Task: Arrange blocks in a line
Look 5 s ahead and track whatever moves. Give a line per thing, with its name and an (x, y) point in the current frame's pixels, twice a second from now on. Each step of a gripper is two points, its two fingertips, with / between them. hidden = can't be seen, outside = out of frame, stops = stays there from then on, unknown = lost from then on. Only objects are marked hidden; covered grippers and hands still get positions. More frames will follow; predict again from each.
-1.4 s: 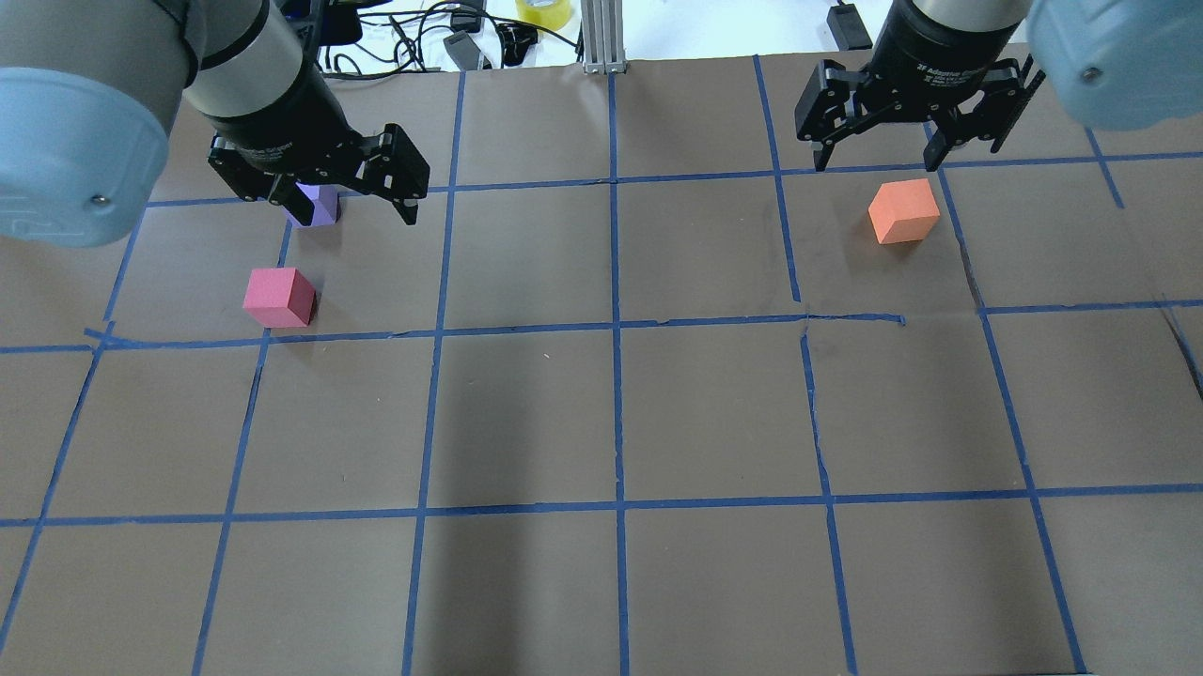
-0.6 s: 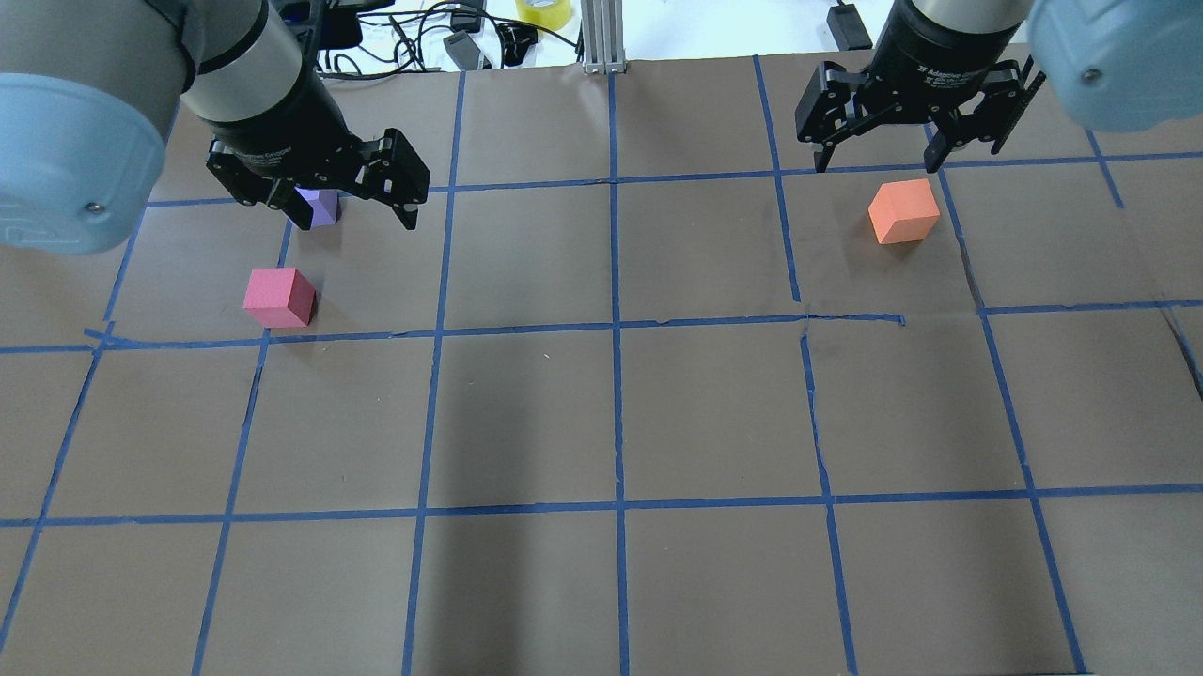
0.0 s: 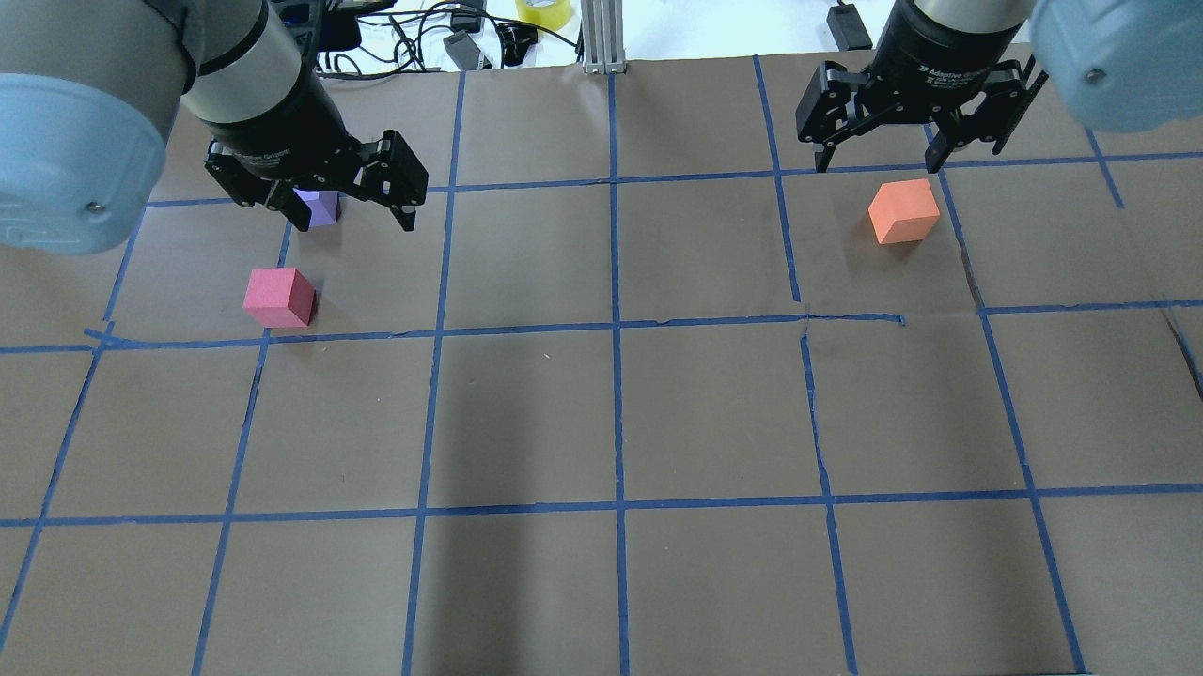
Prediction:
orange block: (904, 210) (904, 210) (904, 210) (904, 210) (904, 210) (904, 210) (904, 210) (863, 201) (801, 186) (701, 195) (586, 212)
robot's left gripper: (312, 223)/(408, 222) (316, 225)/(410, 224) (317, 226)/(411, 224) (318, 225)/(412, 223) (322, 227)/(415, 225) (323, 227)/(416, 225) (323, 226)/(416, 224) (321, 225)/(414, 223) (316, 223)/(410, 221) (308, 223)/(403, 222) (281, 220)/(377, 214)
robot's right gripper: (824, 163)/(926, 164) (825, 161)/(926, 162) (846, 126)/(942, 126) (884, 143)/(964, 135) (888, 181)/(954, 171) (882, 202)/(943, 191) (882, 211)/(934, 202) (883, 204)/(922, 197) (797, 183)/(836, 174) (669, 190)/(709, 185) (558, 206)/(598, 207)

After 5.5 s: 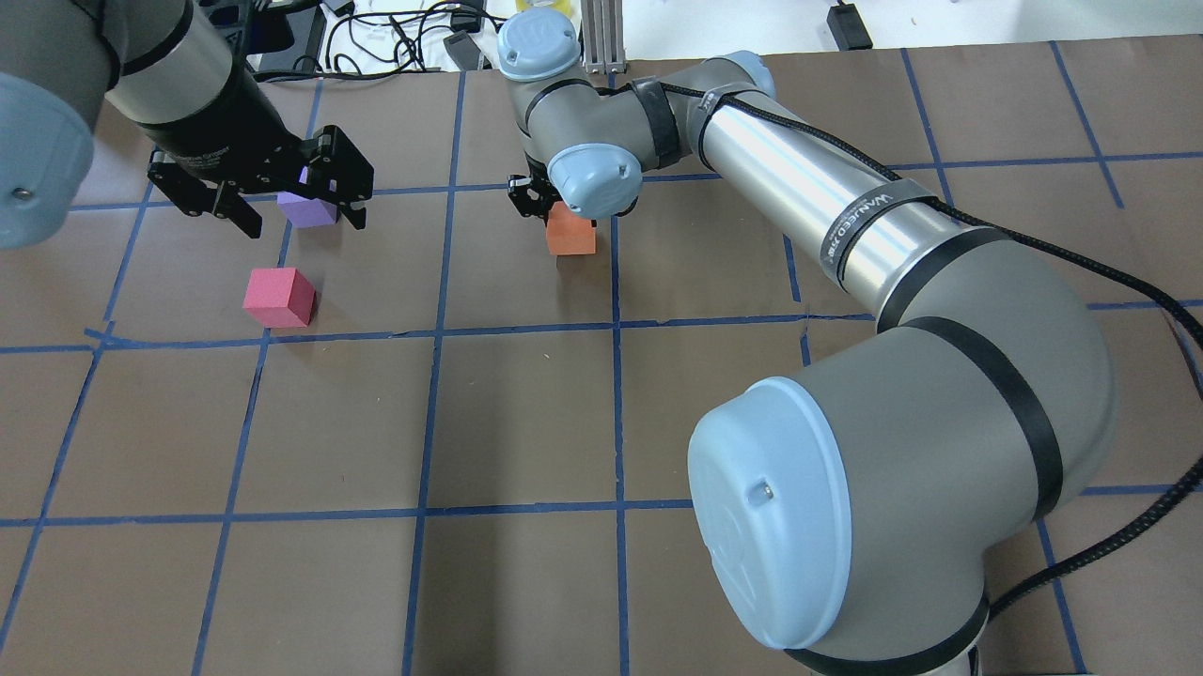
robot's left gripper: (265, 229)/(360, 220) (264, 234)/(358, 225) (269, 228)/(362, 219) (253, 224)/(347, 223) (285, 226)/(375, 221) (376, 208)/(459, 199) (463, 218)/(534, 208) (521, 225)/(584, 212) (549, 226)/(610, 213) (552, 229)/(612, 218) (565, 231)/(604, 226)
robot's right gripper: (556, 222)/(595, 220) (572, 225)/(610, 220) (569, 229)/(613, 224) (564, 226)/(620, 220) (580, 174)/(649, 171) (660, 143)/(749, 132) (767, 182)/(869, 171) (823, 164)/(929, 163) stops

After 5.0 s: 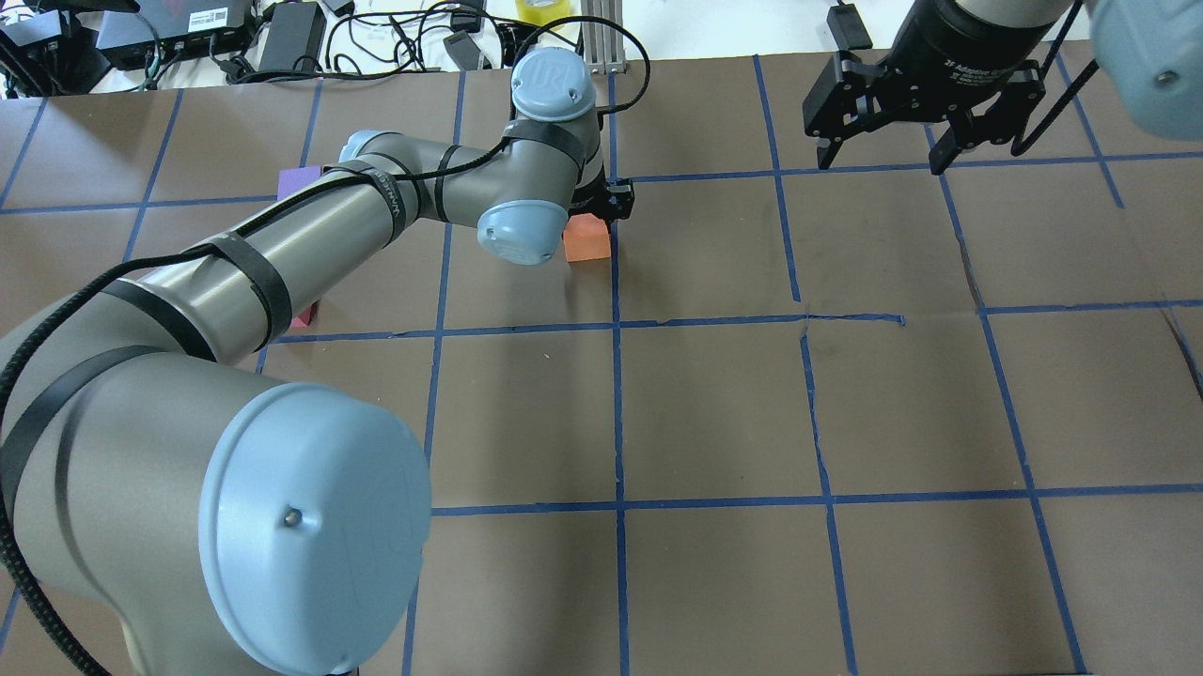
orange block: (586, 231) (551, 219) (454, 211) (349, 203) (308, 209) (289, 217) (277, 224) (286, 227) stops
robot's left gripper: (565, 232)/(605, 226) (537, 218)/(574, 215) (419, 205)/(459, 202) (331, 202)/(370, 200) (290, 207)/(329, 207) (265, 214)/(304, 215) (262, 222)/(300, 222) (270, 224)/(307, 225) (274, 226)/(310, 228) stops

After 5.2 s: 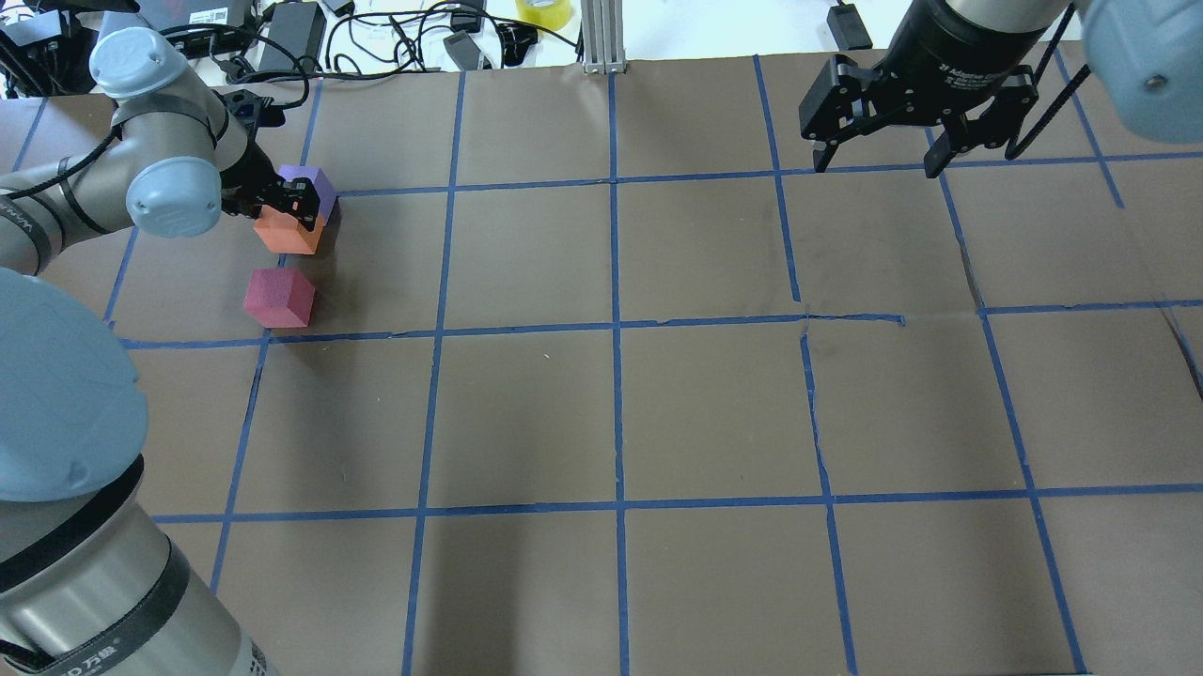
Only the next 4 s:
robot's left gripper: (274, 224)/(310, 225) (272, 230)/(308, 230) (275, 236)/(311, 234) (280, 244)/(315, 242) (278, 244)/(314, 242) (277, 248)/(314, 247) (264, 244)/(324, 241) (276, 236)/(345, 239) (294, 201)/(381, 210)

